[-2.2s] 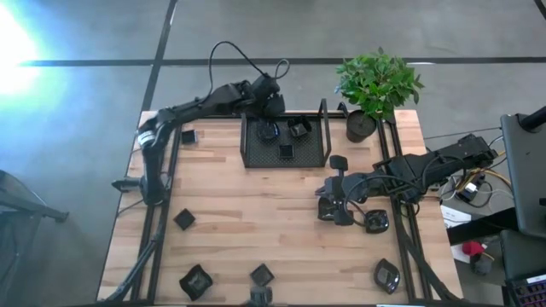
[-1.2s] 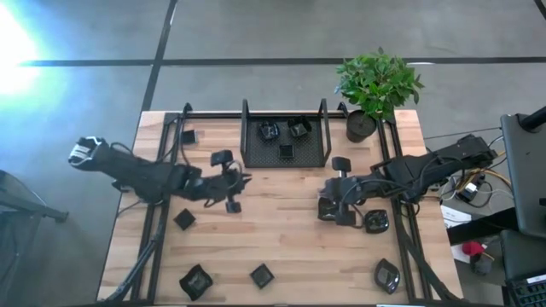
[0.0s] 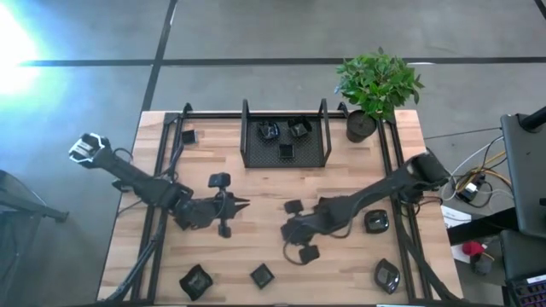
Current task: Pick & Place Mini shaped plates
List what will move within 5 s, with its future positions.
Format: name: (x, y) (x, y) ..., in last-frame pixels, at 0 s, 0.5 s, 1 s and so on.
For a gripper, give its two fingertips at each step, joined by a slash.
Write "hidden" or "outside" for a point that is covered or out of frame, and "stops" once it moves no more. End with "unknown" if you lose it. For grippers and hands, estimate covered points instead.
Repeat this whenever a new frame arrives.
small black square plate: (262, 275) (262, 275) (262, 275) (262, 275) (262, 275) (262, 276) (263, 275) (266, 261) (269, 215) (279, 170) (285, 150)
robot's left gripper: (249, 201)/(249, 203) (242, 219)/(241, 222) (237, 221)/(237, 223) (237, 221)/(237, 223) (237, 221)/(237, 223) (237, 221)/(237, 223) (237, 221)/(237, 223) (237, 221)/(237, 223) (237, 221)/(237, 223) (235, 200)/(236, 202) (238, 185)/(239, 187)
robot's right gripper: (287, 238)/(286, 234) (266, 263)/(265, 260) (260, 275)/(257, 270) (260, 271)/(258, 267) (260, 273)/(257, 269) (262, 272)/(260, 268) (262, 270)/(262, 269) (265, 257)/(265, 256) (268, 204)/(268, 204) (280, 157)/(280, 157) (287, 145)/(287, 145)

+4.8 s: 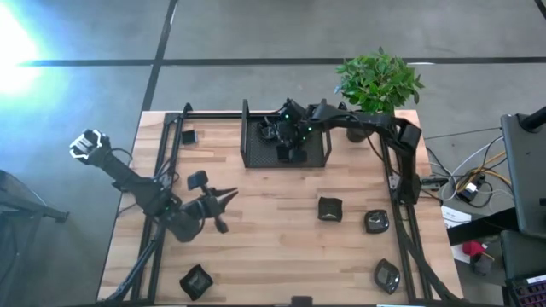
robot's left gripper: (237, 188)/(238, 191) (238, 184)/(239, 186) (238, 184)/(239, 186) (238, 182)/(239, 184) (237, 170)/(238, 172) (237, 168)/(238, 170) (237, 168)/(238, 171) (238, 171)/(239, 173) (236, 199)/(236, 201) (224, 223)/(223, 226) (216, 234)/(216, 236)
robot's right gripper: (286, 147)/(286, 147) (287, 142)/(287, 142) (288, 144)/(288, 144) (287, 143)/(287, 143) (287, 143)/(287, 143) (288, 143)/(289, 142) (291, 146)/(292, 142) (292, 140)/(293, 137) (287, 155)/(287, 154) (286, 177)/(286, 177) (287, 192)/(287, 192)

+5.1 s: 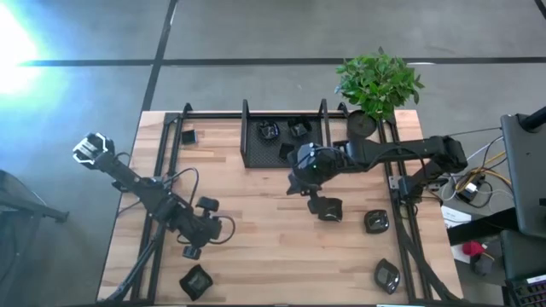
black wavy-edged dish: (196, 282) (196, 282) (196, 282) (196, 282) (196, 282) (196, 282) (196, 282) (207, 278) (217, 275) (238, 239) (247, 189)
robot's left gripper: (216, 235)/(215, 237) (210, 240)/(209, 242) (203, 250)/(202, 252) (201, 264)/(200, 266) (203, 267)/(201, 269) (205, 270)/(203, 272) (204, 272)/(203, 274) (204, 273)/(203, 273) (212, 268)/(212, 268) (234, 235)/(234, 235) (231, 190)/(231, 190)
robot's right gripper: (288, 195)/(288, 194) (289, 201)/(289, 200) (292, 200)/(292, 200) (294, 198)/(294, 198) (294, 198)/(294, 198) (294, 198)/(294, 198) (296, 198)/(296, 198) (296, 198)/(296, 198) (296, 198)/(296, 197) (296, 197)/(296, 197) (294, 170)/(294, 170)

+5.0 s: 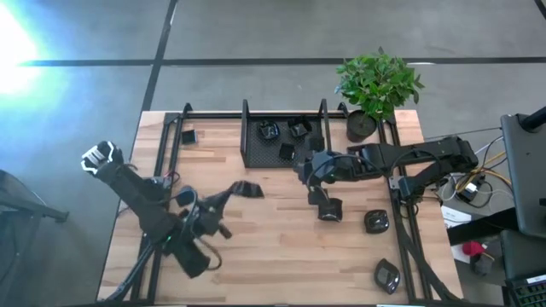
black wavy-edged dish: (247, 189) (254, 185) (255, 183) (255, 179) (254, 174) (253, 170) (258, 170) (263, 170) (270, 158) (280, 129) (289, 104)
robot's left gripper: (231, 190)/(231, 190) (238, 184)/(238, 184) (238, 183)/(238, 183) (235, 175)/(235, 175) (236, 167)/(236, 167) (239, 172)/(239, 172) (241, 176)/(241, 176) (240, 175)/(243, 178) (244, 196)/(246, 201) (235, 223)/(236, 229) (231, 223)/(232, 229)
robot's right gripper: (294, 170)/(294, 170) (292, 177)/(292, 176) (284, 186)/(285, 180) (281, 192)/(281, 183) (265, 176)/(266, 168) (265, 168)/(266, 163) (266, 165)/(266, 165) (267, 165)/(267, 165) (280, 151)/(280, 151) (289, 120)/(289, 120) (302, 105)/(302, 105)

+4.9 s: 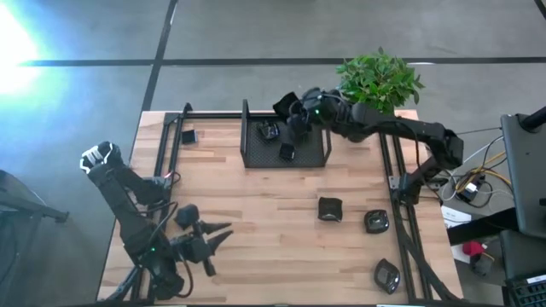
black wavy-edged dish: (288, 106) (295, 102) (297, 108) (299, 114) (298, 118) (297, 118) (297, 117) (296, 120) (297, 123) stops
robot's right gripper: (301, 106)/(301, 106) (307, 104)/(307, 104) (308, 109)/(308, 109) (310, 114)/(310, 114) (309, 115)/(309, 115) (308, 114)/(308, 114) (308, 112)/(308, 112) (306, 113)/(306, 113) (308, 119)/(308, 119) (305, 121)/(305, 121) (301, 119)/(306, 116)

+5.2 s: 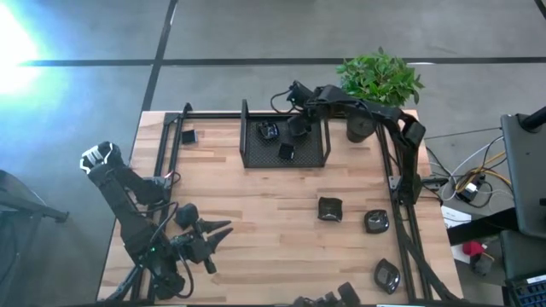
robot's left gripper: (231, 222)/(232, 228) (230, 222)/(232, 227) (231, 221)/(233, 226) (234, 213)/(236, 219) (237, 204)/(240, 209) stops
robot's right gripper: (307, 119)/(312, 116) (302, 119)/(302, 119) (292, 154)/(292, 154) (304, 192)/(304, 192) (327, 217)/(327, 217) (355, 226)/(355, 226) (369, 222)/(369, 222) (367, 223)/(371, 221) (363, 226)/(368, 224) (366, 226)/(370, 224) (370, 225)/(370, 225)

